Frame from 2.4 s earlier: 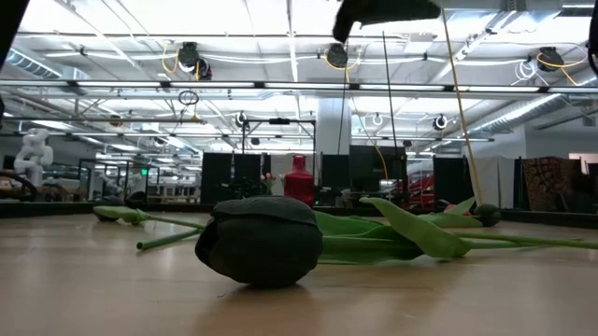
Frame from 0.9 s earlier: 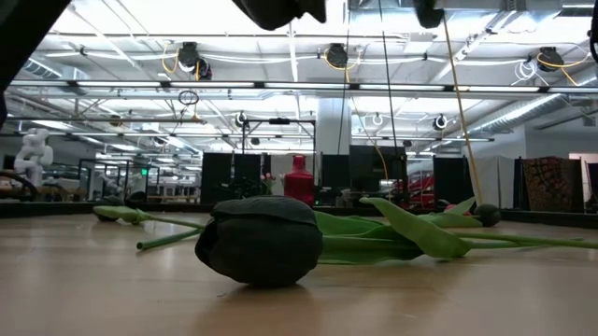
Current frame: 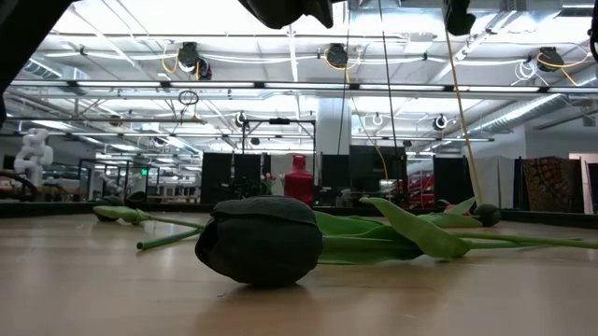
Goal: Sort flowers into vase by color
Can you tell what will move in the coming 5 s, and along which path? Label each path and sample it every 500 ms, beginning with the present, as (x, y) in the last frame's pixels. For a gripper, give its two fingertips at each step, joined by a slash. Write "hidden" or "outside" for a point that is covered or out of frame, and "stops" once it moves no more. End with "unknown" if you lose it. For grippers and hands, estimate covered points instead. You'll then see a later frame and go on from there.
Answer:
robot's left gripper: outside outside (431, 59)/(435, 55) (345, 163)/(347, 164) (378, 89)/(381, 87) (366, 78)/(368, 76) (344, 121)/(345, 121) (300, 88)/(301, 88) (235, 91)/(235, 92) (204, 129)/(203, 130) (204, 141)/(204, 141)
robot's right gripper: outside outside outside outside outside (401, 36)/(401, 36) (405, 70)/(405, 70) (395, 104)/(395, 104) (392, 125)/(392, 125) (386, 118)/(386, 119) (385, 127)/(385, 127)

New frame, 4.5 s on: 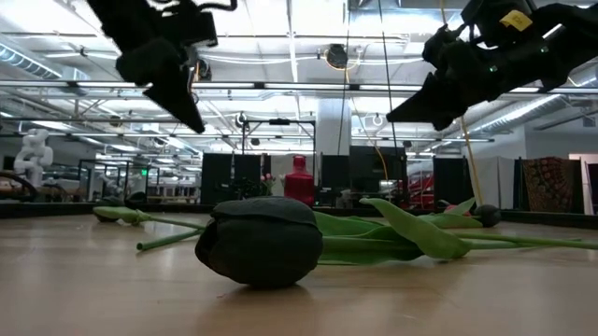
robot's left gripper: (204, 129)/(203, 130) (204, 141)/(204, 141) (233, 157)/(236, 155) (316, 144)/(323, 139) (349, 204)/(357, 204) (358, 222)/(366, 225) (367, 226)/(372, 226) (358, 214)/(364, 216) (366, 213)/(372, 214) (359, 221)/(365, 222) (364, 219)/(370, 219)
robot's right gripper: (386, 118)/(386, 119) (385, 127)/(385, 127) (384, 140)/(384, 140) (385, 142)/(385, 142) (388, 148)/(388, 148) (393, 156)/(393, 156) stops

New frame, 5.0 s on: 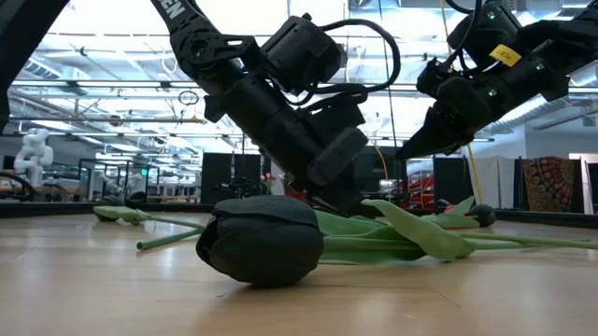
red tulip: (413, 215) (418, 216) (425, 215) (423, 207) (405, 171) (394, 102) (383, 33) hidden hidden (279, 13) (302, 26)
black tulip: (448, 218) (461, 219) (493, 221) (528, 224) stops
robot's left gripper: (364, 219)/(370, 219) (364, 232)/(371, 233) (365, 229)/(366, 229) (352, 192)/(353, 192) (341, 184)/(341, 184) (322, 125)/(322, 125) (303, 32)/(303, 32) outside outside (298, 0)/outside outside
robot's right gripper: (395, 158)/(395, 158) (395, 159)/(395, 159) (394, 157)/(394, 157) (385, 142)/(385, 142) (377, 128)/(377, 128) (358, 38)/(357, 50) (361, 65)/(361, 81) outside/(350, 3) outside outside outside

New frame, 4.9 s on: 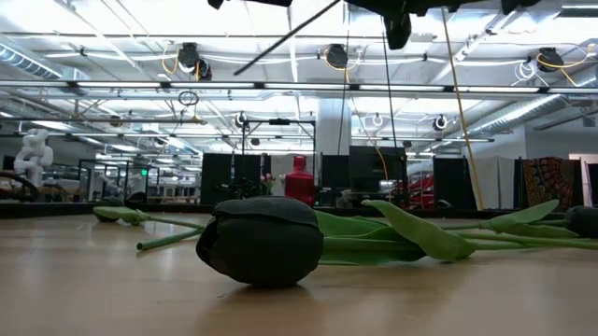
red tulip: (303, 26) (301, 27) (305, 33) (311, 41) (314, 47) (316, 50) (316, 52) (316, 53) (315, 56) (292, 32) hidden
robot's left gripper: (291, 0)/outside outside outside (349, 6)/outside outside outside (357, 11)/outside (364, 4)/outside (365, 6)/(366, 4) outside outside
robot's right gripper: outside outside (343, 3)/(343, 3) (345, 8)/(345, 8) (346, 15)/(346, 16) (347, 16)/(347, 16) (346, 17)/(346, 18) (345, 21)/(345, 21) (347, 17)/(345, 25) (359, 15)/(356, 31) (361, 15)/(358, 32)

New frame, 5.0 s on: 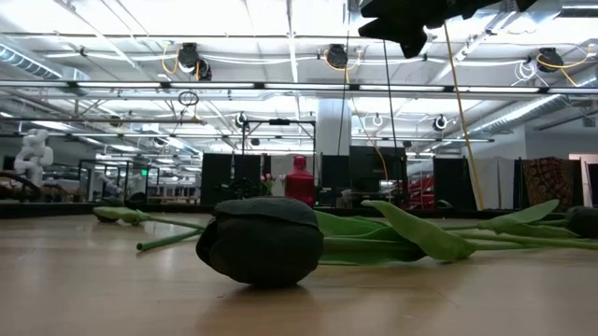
robot's right gripper: (361, 14)/(358, 31) (355, 2)/(353, 20) stops

